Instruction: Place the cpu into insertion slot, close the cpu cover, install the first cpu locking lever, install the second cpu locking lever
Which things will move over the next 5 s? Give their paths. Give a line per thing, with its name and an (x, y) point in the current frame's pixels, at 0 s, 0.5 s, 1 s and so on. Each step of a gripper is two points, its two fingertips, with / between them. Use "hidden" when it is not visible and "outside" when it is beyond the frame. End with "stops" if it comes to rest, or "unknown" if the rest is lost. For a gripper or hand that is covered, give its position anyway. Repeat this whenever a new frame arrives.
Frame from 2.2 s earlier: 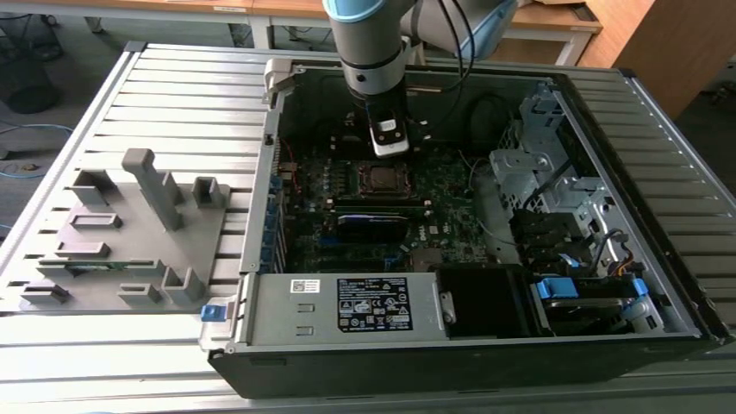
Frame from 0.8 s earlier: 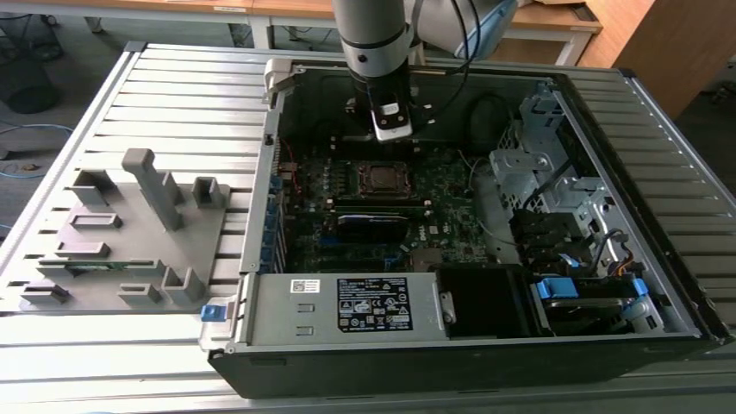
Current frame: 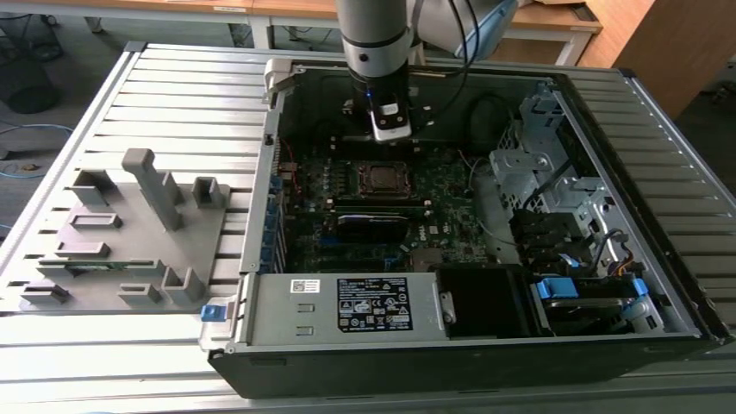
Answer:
gripper: (391, 153)/(391, 153) (389, 155)/(389, 155) (389, 155)/(388, 155) (388, 158)/(388, 157) (387, 160)/(387, 160) (387, 162)/(386, 162) (386, 164)/(386, 164) stops

